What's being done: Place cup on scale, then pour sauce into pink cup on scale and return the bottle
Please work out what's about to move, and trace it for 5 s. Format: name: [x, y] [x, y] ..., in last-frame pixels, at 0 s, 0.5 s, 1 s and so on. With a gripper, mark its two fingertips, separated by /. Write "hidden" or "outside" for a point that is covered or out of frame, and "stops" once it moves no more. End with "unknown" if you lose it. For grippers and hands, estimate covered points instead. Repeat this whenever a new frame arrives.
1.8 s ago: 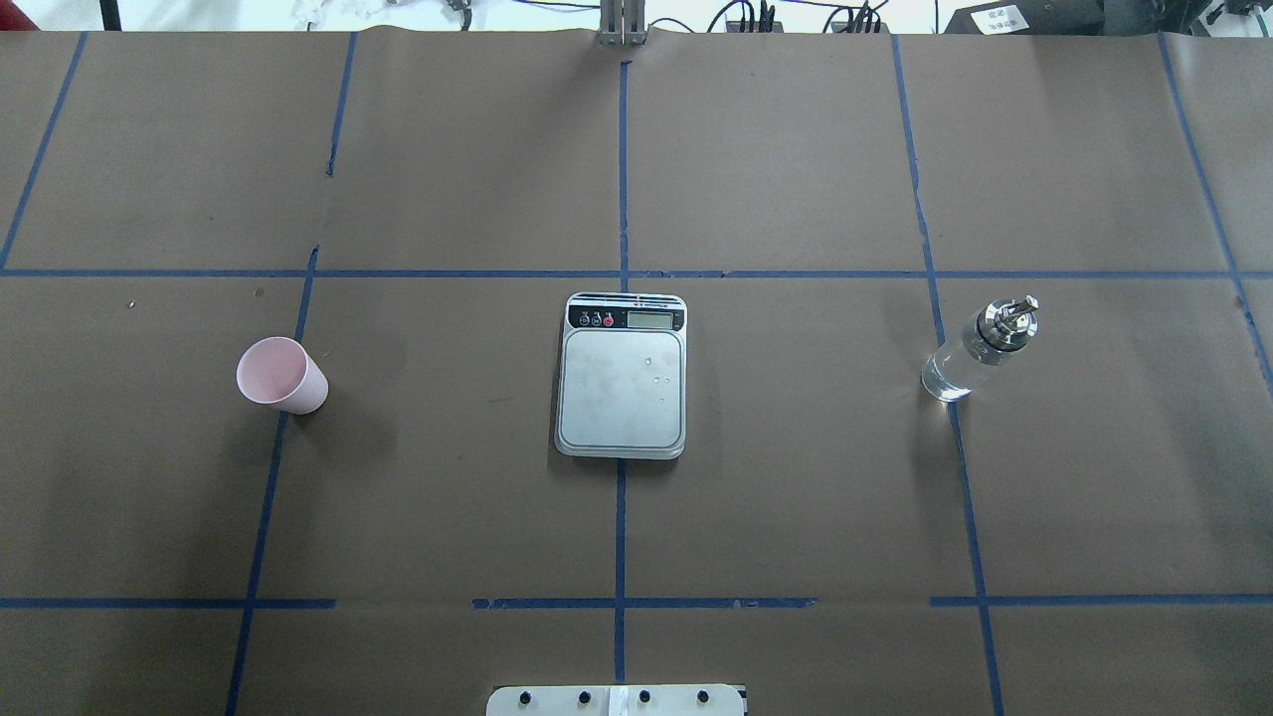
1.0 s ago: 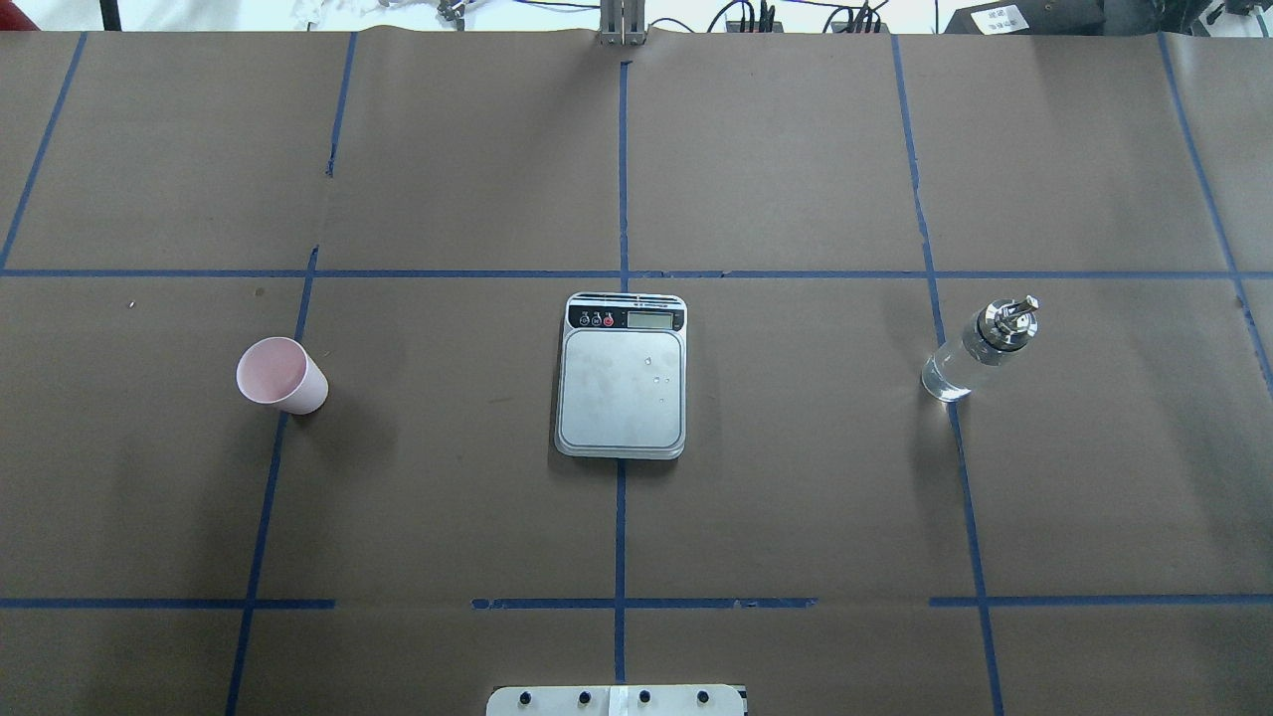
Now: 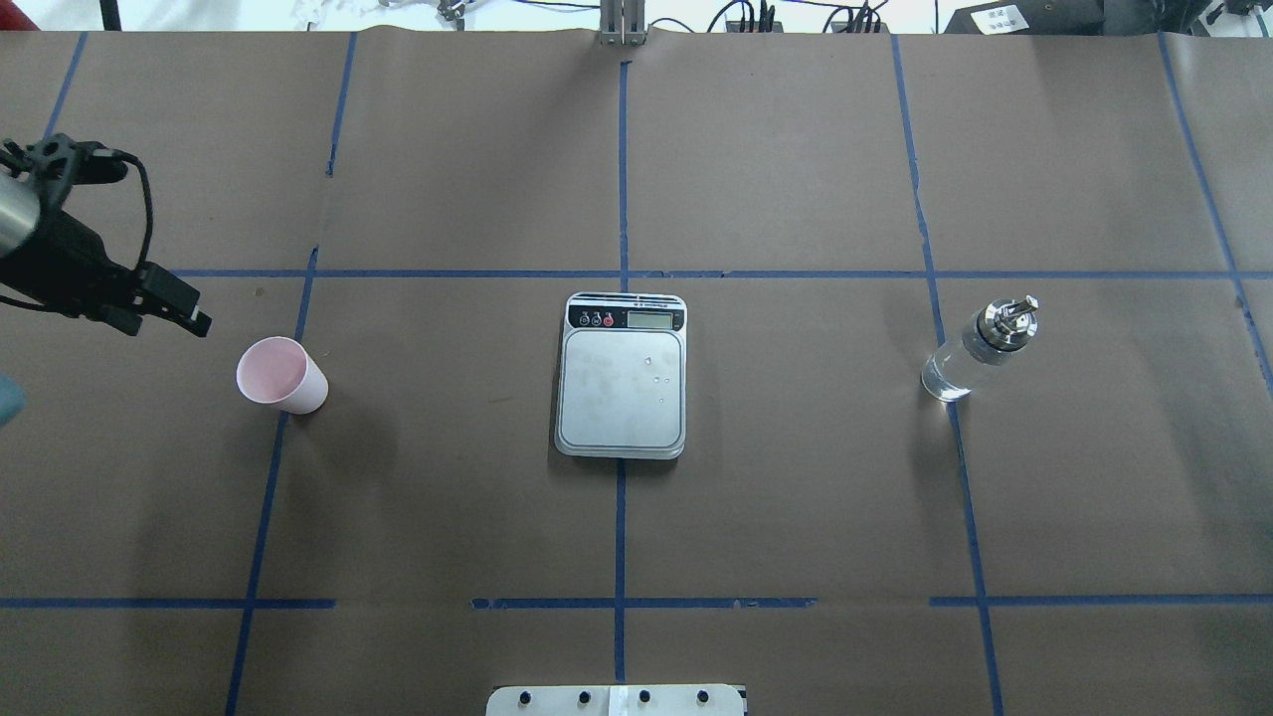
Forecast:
pink cup: [282, 376] [282, 376] [284, 375] [311, 356] [441, 334] [566, 362] [612, 373] [618, 368] stops
robot's left gripper: [139, 329]/[203, 330] [194, 370]/[254, 373] [221, 373]/[269, 376] [268, 360]/[270, 361] [406, 324]/[408, 324] [547, 366]/[549, 366] [579, 374]/[581, 374] [584, 366]/[586, 365] [580, 362]/[598, 360] [549, 325]/[606, 318] [496, 281]/[554, 272]
robot's right gripper: outside outside outside outside [1259, 248]/outside [1240, 253]/outside [1237, 263]/outside [1234, 265]/outside [1211, 266]/outside [1125, 306]/[1202, 316] [1039, 371]/[1120, 375]

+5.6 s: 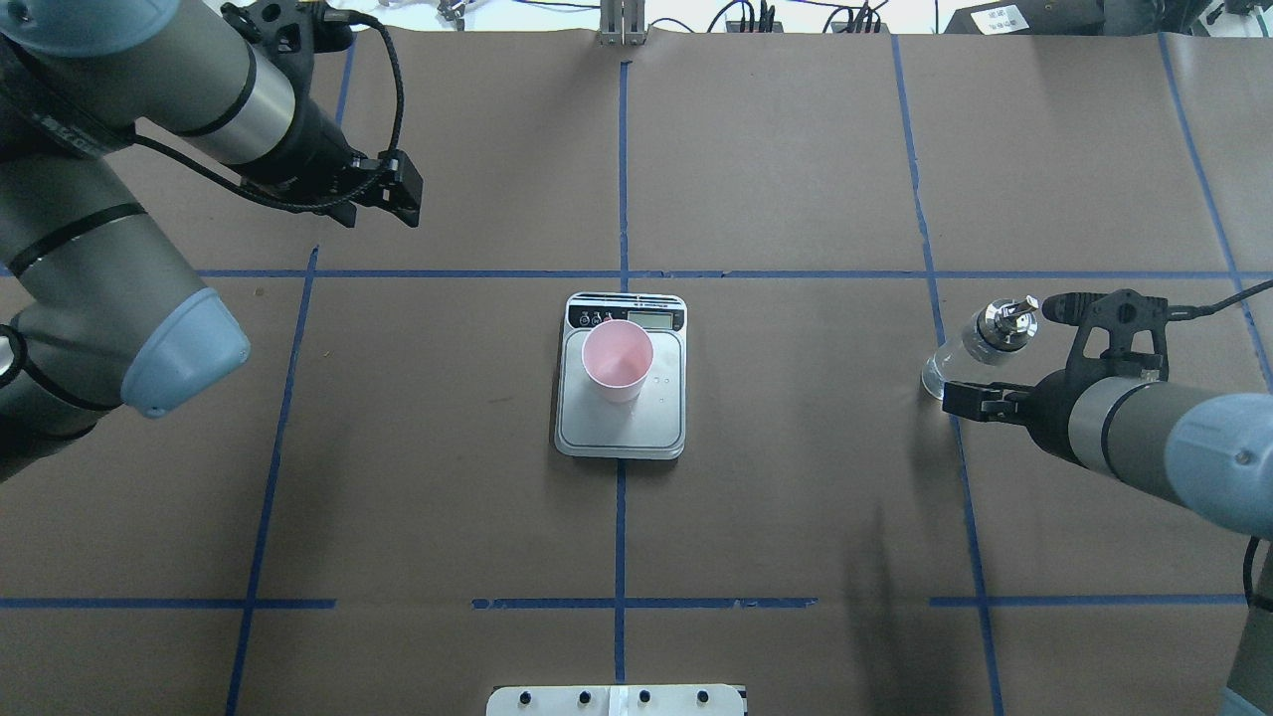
robot's left gripper: [359, 219]/[417, 218] [327, 202]/[387, 203] stops
robot's right gripper: [955, 394]/[1040, 398] [940, 387]/[1026, 386] [954, 391]/[1035, 389] [926, 378]/[1006, 379] [930, 372]/[1004, 375] [933, 373]/[1005, 376] [936, 377]/[1014, 379] [943, 361]/[1022, 364] [924, 344]/[1002, 348] [921, 345]/[996, 347] [919, 344]/[987, 343]

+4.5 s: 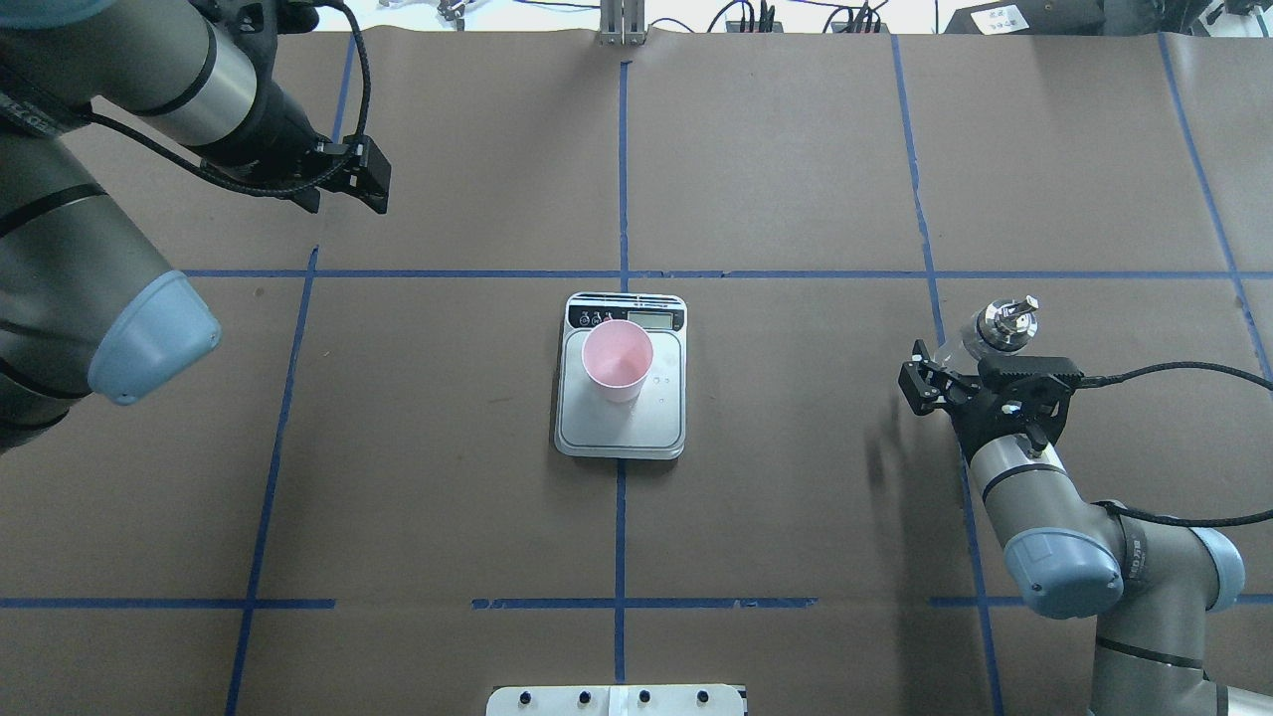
clear glass bottle with metal spout: [977, 352] [974, 344] [969, 335] [955, 320] [898, 310] [848, 309] [798, 309] [775, 325] stops
robot's left gripper: [320, 203]/[382, 204] [320, 203]/[383, 204] [322, 203]/[384, 204] [321, 204]/[384, 205] [319, 203]/[382, 203] [292, 192]/[355, 193] [229, 170]/[291, 175] [176, 161]/[239, 171] [164, 156]/[226, 168] stops
robot's right gripper: [920, 345]/[995, 347] [919, 344]/[986, 343] [924, 328]/[977, 326] [904, 316]/[958, 307] [858, 311]/[912, 293] [829, 312]/[879, 284] [787, 316]/[831, 284] [779, 337]/[815, 301] [786, 335]/[813, 296] [785, 331]/[807, 292] [783, 326]/[801, 287]

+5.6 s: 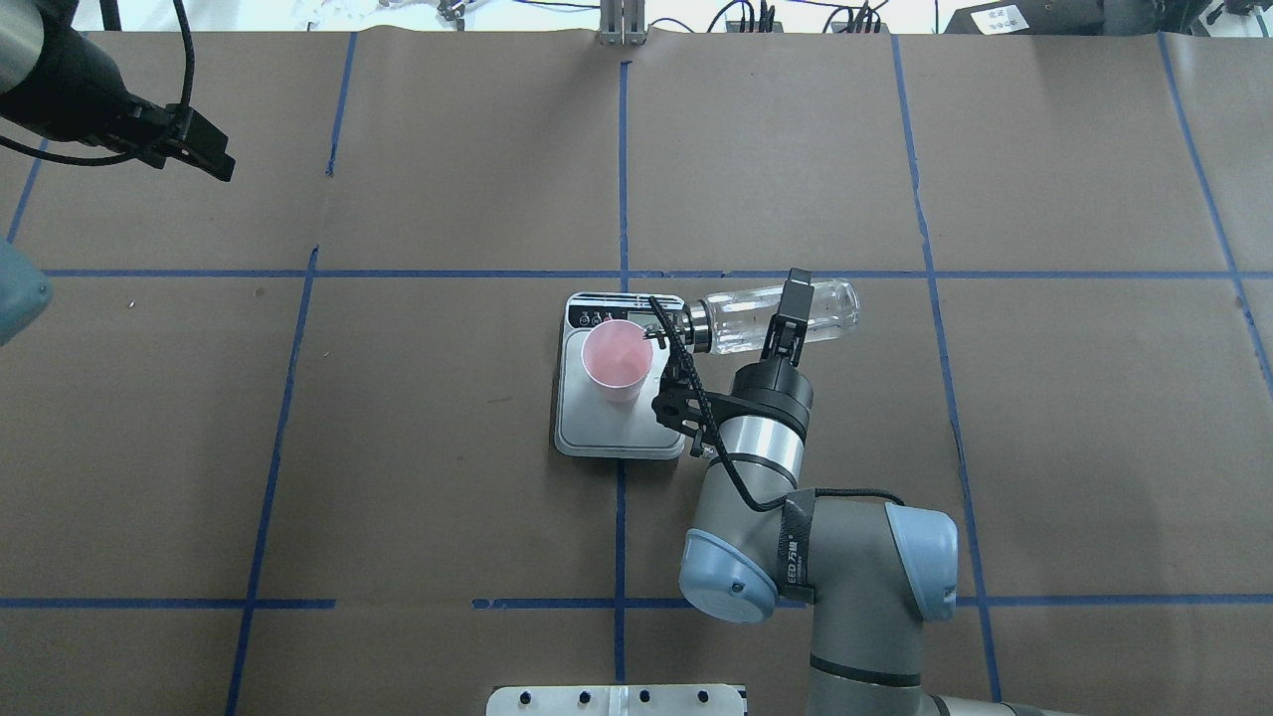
clear glass bottle with metal spout: [766, 316] [762, 310] [759, 303] [766, 302] [778, 315] [819, 321] [879, 312] [938, 312] [966, 327] [958, 333] [956, 337]
robot's right gripper: [788, 315]/[800, 275] [784, 304]/[790, 264] [782, 300]/[787, 260] [782, 297]/[801, 261] [782, 314]/[821, 286] [798, 324]/[849, 305] [840, 310]/[895, 302] [901, 316]/[954, 320] [914, 325]/[965, 330] [912, 330]/[963, 335] [903, 331]/[975, 338]

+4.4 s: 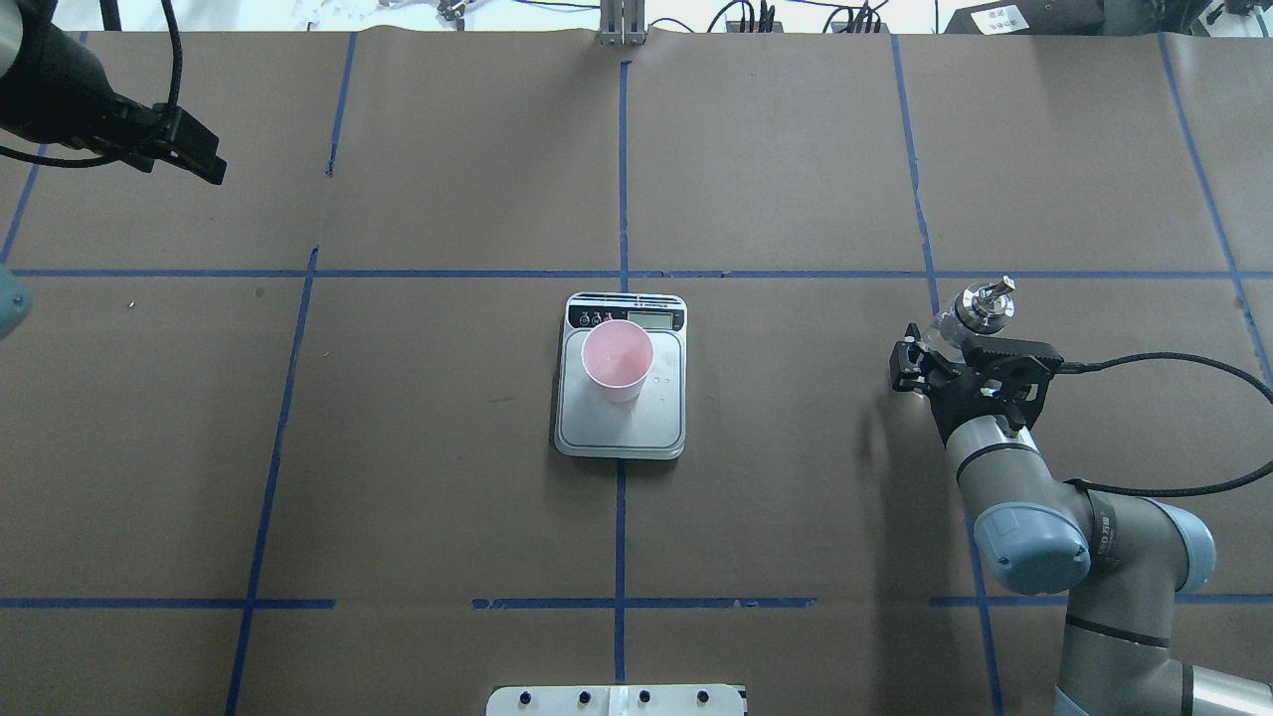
robot's left gripper: [154, 162]/[219, 174] [154, 163]/[220, 174] [155, 162]/[220, 174] [155, 163]/[221, 175] [154, 164]/[219, 176] [141, 154]/[204, 170] [103, 148]/[166, 168] outside outside outside outside
robot's right gripper: [912, 329]/[963, 334] [905, 331]/[973, 338] [900, 340]/[973, 346] [926, 377]/[1002, 379] [973, 405]/[1051, 404] [1043, 409]/[1121, 403] [1140, 349]/[1219, 339] [1258, 266]/outside outside outside outside

